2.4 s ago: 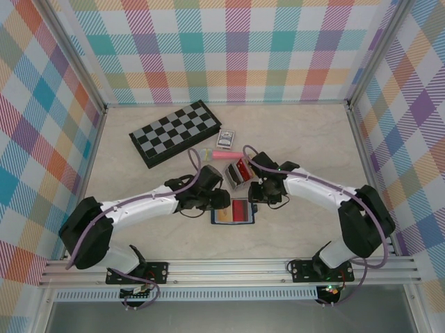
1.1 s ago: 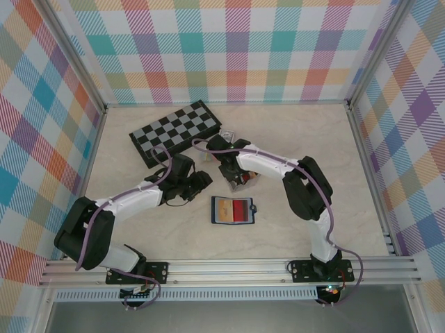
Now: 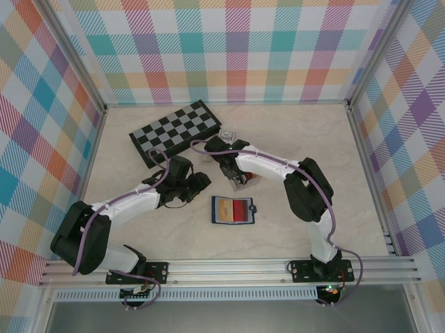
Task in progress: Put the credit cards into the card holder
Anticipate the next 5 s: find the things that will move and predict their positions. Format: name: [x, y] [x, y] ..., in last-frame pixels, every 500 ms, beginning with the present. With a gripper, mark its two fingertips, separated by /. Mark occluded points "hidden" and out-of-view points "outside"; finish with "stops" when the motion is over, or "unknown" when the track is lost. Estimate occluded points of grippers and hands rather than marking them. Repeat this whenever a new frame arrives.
clear plastic card box: [244, 174] [244, 174] [245, 174] [246, 173] [247, 173] [248, 172] [249, 171] [251, 170] [253, 170] [256, 170] [258, 169]
robot's right gripper: [238, 169]/[243, 166] [236, 172]/[243, 167] [239, 170]/[245, 166] [239, 168]/[245, 165] [237, 171]/[244, 166] [242, 167]/[246, 164] [246, 163]/[247, 162] [244, 166]/[251, 161] [246, 167]/[252, 163] [250, 164]/[254, 161] [252, 164]/[253, 163]

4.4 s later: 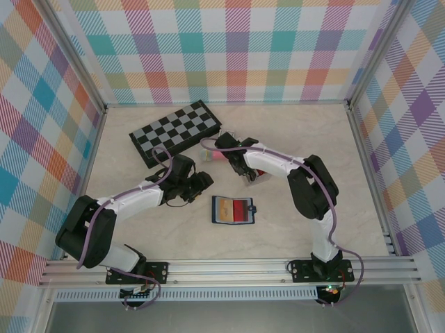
clear plastic card box: [255, 170] [258, 169] [257, 170] [256, 171] [255, 171] [253, 172] [251, 173] [249, 173] [248, 173] [248, 173] [244, 174]
gold credit card: hidden hidden hidden [266, 167] [265, 168] [264, 168] [262, 169] [260, 169] [259, 170] stops
robot's right gripper: [249, 165]/[255, 162] [252, 164]/[254, 162] [249, 166]/[250, 165] [246, 167]/[248, 166] [245, 168]/[254, 165] [239, 174]/[248, 171] [236, 176]/[245, 174] [234, 174]/[243, 172] [236, 173]/[242, 171] [237, 170]/[241, 170] [241, 166]/[242, 166]

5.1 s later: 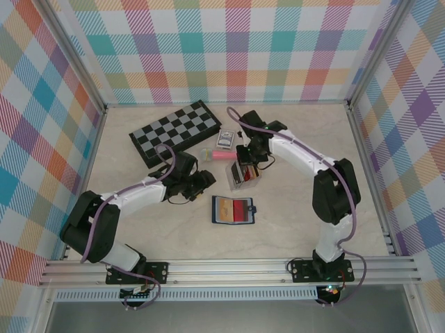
black credit card: [243, 169] [245, 162] [241, 161] [240, 167] [239, 184] [238, 200] [245, 202] [251, 204] stops
robot's left gripper: [203, 191]/[213, 183] [214, 173]/[223, 164] [237, 167]/[241, 163] [238, 162]/[239, 162] [232, 170]/[239, 164] [200, 203]/[214, 197] [209, 211]/[213, 209] [211, 210]/[212, 210] [212, 210]/[212, 210] [212, 210]/[212, 210] [210, 214]/[210, 214]
robot's right gripper: [243, 163]/[243, 163] [253, 160]/[253, 160] [244, 165]/[244, 165] [245, 164]/[247, 166] [248, 164]/[248, 164] [243, 200]/[243, 200] [254, 201]/[254, 201] [255, 204]/[256, 204] stops

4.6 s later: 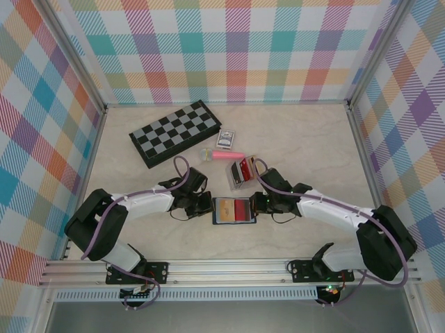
black credit card: [252, 206] [250, 203] [248, 200] [248, 198] [249, 195] [243, 199] [238, 203] [234, 206] stops
robot's right gripper: [256, 205]/[256, 205] [256, 205]/[256, 205] [253, 203]/[253, 203] [244, 198]/[245, 199] [242, 199]/[242, 199] [245, 193]/[246, 193] [242, 206]/[242, 206] [237, 207]/[237, 208] stops

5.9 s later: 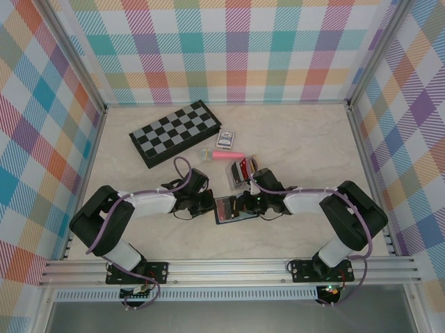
robot's left gripper: [215, 207]/[215, 207] [215, 207]/[215, 207] [215, 207]/[215, 207] [215, 207]/[215, 207] [215, 207]/[215, 207] [213, 207]/[214, 207] [207, 198]/[215, 195] [224, 173]/[233, 170] [228, 176]/[232, 174] stops
robot's right gripper: [234, 208]/[235, 208] [234, 207]/[240, 208] [235, 208]/[236, 208] [230, 208]/[233, 208] [248, 206]/[252, 205] [263, 195]/[270, 195] [246, 165]/[256, 164] [255, 160]/[267, 158] [253, 162]/[264, 161] stops

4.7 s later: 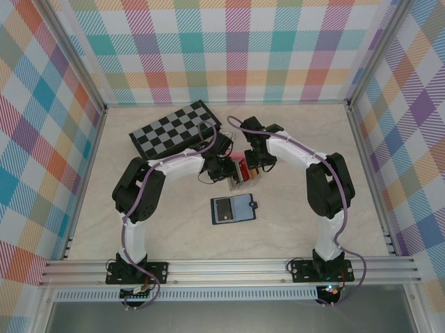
gold credit card: [253, 168] [254, 168] [255, 168] [255, 167] [255, 166] [254, 160] [247, 158] [246, 161] [235, 181] [226, 206] [227, 207]
robot's left gripper: [229, 175]/[232, 174] [230, 175]/[232, 174] [230, 175]/[232, 174] [230, 175]/[232, 174] [229, 175]/[232, 174] [222, 168]/[233, 163] [238, 165]/[243, 160] [240, 163]/[240, 163] [230, 182]/[230, 182] [225, 206]/[225, 206] [227, 208]/[227, 208]
robot's right gripper: [254, 165]/[264, 163] [255, 165]/[264, 162] [257, 163]/[262, 162] [260, 160]/[263, 159] [258, 156]/[258, 156] [265, 157]/[265, 157] [253, 156]/[253, 156] [252, 160]/[252, 161] [250, 183]/[258, 187] [247, 205]/[260, 205] [253, 205]/[257, 205]

